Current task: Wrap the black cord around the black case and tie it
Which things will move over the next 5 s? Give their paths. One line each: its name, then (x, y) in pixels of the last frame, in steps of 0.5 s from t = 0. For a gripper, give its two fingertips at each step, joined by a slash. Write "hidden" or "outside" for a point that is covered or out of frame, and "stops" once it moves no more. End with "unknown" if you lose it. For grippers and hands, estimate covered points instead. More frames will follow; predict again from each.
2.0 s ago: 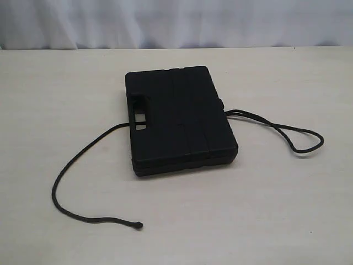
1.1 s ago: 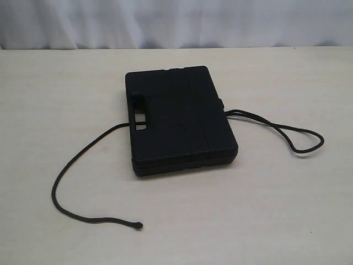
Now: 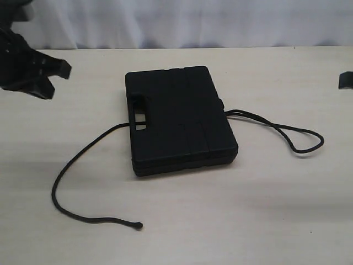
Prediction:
black plastic case: (180, 120) (180, 120) (180, 120) (180, 120) (181, 120) (180, 124) (174, 116) (169, 111) stops
black cord: (184, 149) (184, 149) (184, 149) (184, 149) (185, 149) (188, 155) (184, 156) (179, 156) stops
robot's left gripper: (52, 94)/(52, 94) (107, 101)/(126, 104) (116, 113)/(135, 114) (124, 120)/(142, 120) (129, 121)/(146, 121) (137, 113)/(144, 112) (139, 84)/(149, 82) (136, 76)/(147, 74) stops
robot's right gripper: outside (346, 113)/(348, 113) (337, 106)/(340, 106) (334, 101)/(337, 102) (333, 103)/(335, 103) (309, 94)/(314, 95) (259, 94)/(264, 90) (226, 136)/(230, 129) (180, 177)/(198, 153) (137, 180)/(177, 142) (143, 153)/(173, 129)

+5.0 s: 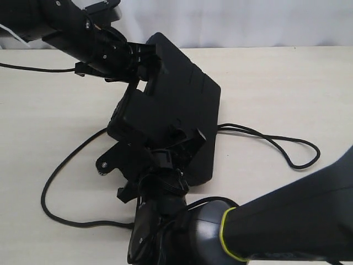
black plastic case: (170, 110) (170, 109) (174, 105) (168, 100) (148, 97) (144, 95) (155, 95) (152, 96) (149, 96) (144, 97) (143, 98)
robot's left gripper: (137, 78)/(148, 76) (138, 75)/(149, 72) (122, 2)/(149, 2) outside outside (18, 6)/(53, 13) (47, 70)/(75, 74) (73, 89)/(99, 99) (91, 92)/(115, 103) (92, 89)/(116, 100) (93, 86)/(118, 97)
robot's right gripper: (143, 153)/(173, 129) (142, 150)/(174, 128) (146, 145)/(177, 126) (148, 128)/(184, 113) (119, 129)/(156, 115) (123, 131)/(159, 121) (125, 131)/(161, 125) (128, 139)/(163, 131) (127, 142)/(161, 130) (128, 145)/(165, 133) (121, 144)/(168, 126)

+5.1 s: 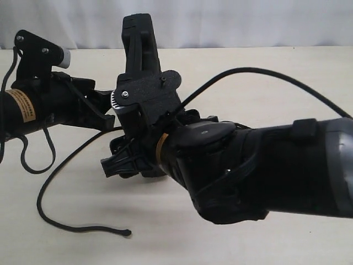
black plastic case: (143, 98) (143, 98) (143, 98) (143, 99) (154, 97) stops
robot's left gripper: (93, 86)/(118, 97) (93, 86)/(118, 97) (94, 86)/(118, 97) (93, 87)/(117, 99) (92, 89)/(116, 100) (67, 60)/(95, 80) (112, 117)/(136, 148) (119, 117)/(146, 143) (116, 144)/(143, 162) (130, 147)/(154, 167) (135, 151)/(158, 173)
robot's right gripper: (123, 146)/(170, 128) (146, 134)/(195, 111) (139, 48)/(177, 44) (108, 57)/(140, 51) (131, 56)/(145, 53) (142, 49)/(156, 51) stops

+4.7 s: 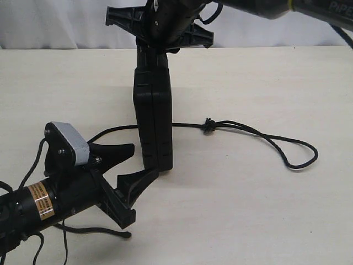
robot's left gripper: (134, 151)/(158, 172) (131, 148)/(155, 168) (110, 156)/(140, 168) (146, 130)/(179, 135) (153, 132)/(186, 139) (151, 144)/(184, 159) (136, 134)/(170, 149) (132, 126)/(171, 143) (128, 114)/(180, 132) (133, 111)/(179, 135) (145, 115)/(175, 137)
robot's right gripper: (143, 48)/(157, 51) (143, 48)/(156, 51) (142, 47)/(156, 50) (142, 46)/(156, 49) (143, 46)/(157, 48) (143, 46)/(157, 49) (142, 47)/(156, 50) (141, 48)/(155, 51) (139, 49)/(153, 52) (140, 50)/(154, 53) (161, 54)/(192, 59)

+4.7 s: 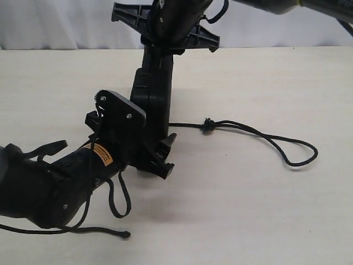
black plastic case: (152, 98) (162, 96) (172, 93) stops
black cord: (178, 157) (178, 157) (178, 157) (178, 157) (178, 157) (178, 157) (176, 158) (171, 164) (167, 166) (166, 166) (165, 168)
robot's left gripper: (139, 115)/(174, 137) (145, 116)/(175, 137) (147, 118)/(174, 142) stops
robot's right gripper: (147, 50)/(161, 54) (165, 44)/(204, 48) (250, 64)/(291, 64) (303, 103)/(306, 102) (324, 136)/(335, 130) (298, 153)/(320, 151) (304, 162)/(308, 162) (251, 184)/(253, 184) (235, 199)/(237, 199) (234, 192)/(241, 192) (267, 175)/(290, 158)

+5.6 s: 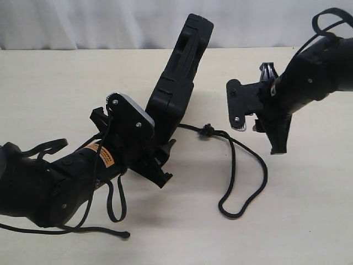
black plastic case: (172, 93) (172, 93) (172, 93) (172, 93) (171, 92) (154, 87) stops
black cord: (164, 169) (164, 169) (164, 170) (154, 168) (143, 166) (146, 155) (149, 123) (154, 117) (147, 120) (142, 120) (139, 123)
robot's left gripper: (146, 120)/(173, 144) (146, 120)/(173, 144) (146, 120)/(173, 144) (146, 119)/(173, 144) (127, 114)/(152, 135) (104, 115)/(130, 133) (104, 115)/(129, 133) (104, 115)/(129, 133) (104, 115)/(129, 133) (108, 114)/(132, 134) (108, 115)/(133, 135)
robot's right gripper: (257, 130)/(255, 111) (248, 140)/(230, 116) (235, 142)/(214, 123) (207, 162)/(194, 152) (199, 171)/(198, 168) (230, 172)/(230, 169) (242, 115)/(244, 114) (249, 100)/(251, 99) (234, 109)/(236, 107) (225, 121)/(228, 120) (203, 117)/(205, 117)

